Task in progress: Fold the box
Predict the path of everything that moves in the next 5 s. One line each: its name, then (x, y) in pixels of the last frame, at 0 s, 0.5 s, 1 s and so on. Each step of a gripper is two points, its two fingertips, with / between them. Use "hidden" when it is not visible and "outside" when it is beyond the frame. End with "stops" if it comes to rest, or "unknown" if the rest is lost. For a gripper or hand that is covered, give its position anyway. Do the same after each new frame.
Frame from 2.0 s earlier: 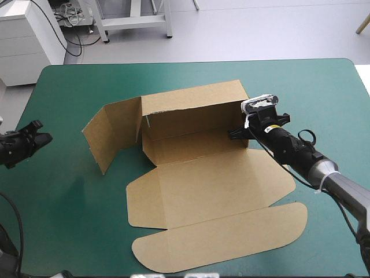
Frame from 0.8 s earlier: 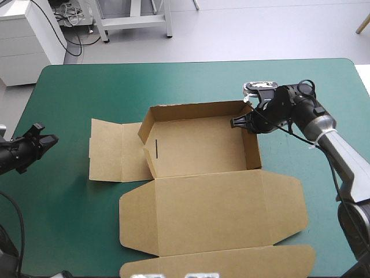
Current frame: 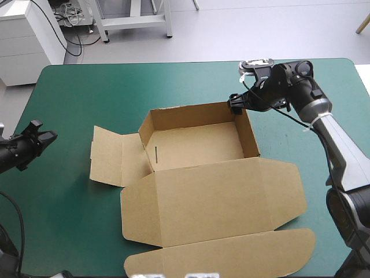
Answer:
brown cardboard box: (205, 187) (205, 187) (205, 187) (205, 187) (206, 187) (209, 186) (208, 174) (200, 161) (182, 161) (193, 153) (207, 149)
left gripper: (56, 134)/(57, 137) (56, 134)/(57, 137) (57, 134)/(57, 137) (57, 134)/(57, 137) (57, 134)/(57, 137) (57, 135)/(57, 138) (57, 136)/(57, 139) (63, 136)/(64, 139) (80, 138)/(81, 141) (114, 132)/(114, 135) (134, 120)/(135, 124)
right gripper: (236, 113)/(272, 109) (250, 116)/(286, 112) (253, 125)/(289, 121) (241, 136)/(275, 131) (241, 144)/(265, 140) (250, 138)/(255, 137) (256, 120)/(260, 119) (265, 108)/(270, 107) (256, 105)/(261, 105) (250, 98)/(255, 98) (254, 94)/(259, 94)

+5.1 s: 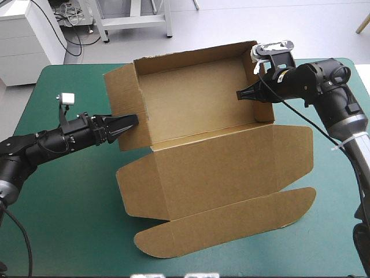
brown cardboard box: (210, 149) (213, 158) (209, 164) (203, 162) (203, 161) (204, 160) (203, 158) (205, 162) (207, 167) (214, 185) (217, 189)
left gripper: (137, 118)/(138, 122) (147, 119)/(148, 123) (159, 128)/(159, 133) (157, 115)/(158, 120) (163, 114)/(163, 119) (162, 115)/(162, 120) (141, 112)/(148, 113) (142, 113)/(149, 113) (145, 114)/(150, 114) (158, 132)/(163, 132) (154, 141)/(174, 142)
right gripper: (256, 94)/(260, 93) (252, 98)/(256, 97) (245, 99)/(250, 99) (243, 98)/(248, 98) (243, 97)/(248, 96) (240, 95)/(245, 94) (239, 93)/(243, 92) (244, 103)/(249, 102) (250, 113)/(254, 113) (252, 131)/(257, 130) (241, 138)/(262, 134)

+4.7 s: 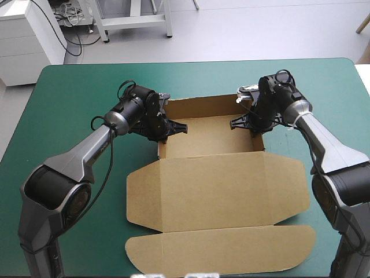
brown cardboard box: (217, 188) (217, 189) (217, 189) (217, 189) (217, 189) (217, 189) (222, 187) (269, 164) (327, 148) (337, 150) (340, 147)
left gripper: (161, 140)/(165, 140) (149, 142)/(180, 144) (132, 98)/(168, 99) (104, 99)/(132, 107) (103, 163)/(105, 182) (86, 202)/(87, 209) (81, 209)/(81, 213) (79, 208)/(80, 212) (79, 207)/(79, 211) (79, 208)/(80, 212) (82, 210)/(83, 214)
right gripper: (253, 136)/(257, 135) (233, 139)/(266, 133) (246, 114)/(282, 109) (268, 120)/(303, 115) (253, 123)/(287, 118) (241, 134)/(271, 131) (250, 132)/(262, 130) (309, 114)/(313, 114) outside outside outside

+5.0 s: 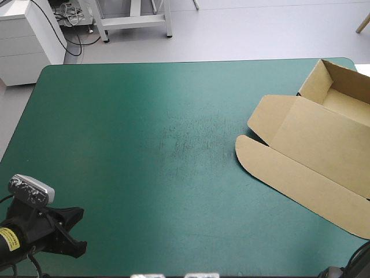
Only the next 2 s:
left gripper: (83, 210)/(83, 214) (82, 207)/(83, 212) (80, 205)/(82, 210) (78, 216)/(81, 221) (84, 228)/(87, 232)
right gripper: outside outside (297, 118)/(302, 115) (307, 167)/(312, 165) (311, 196)/(316, 195)

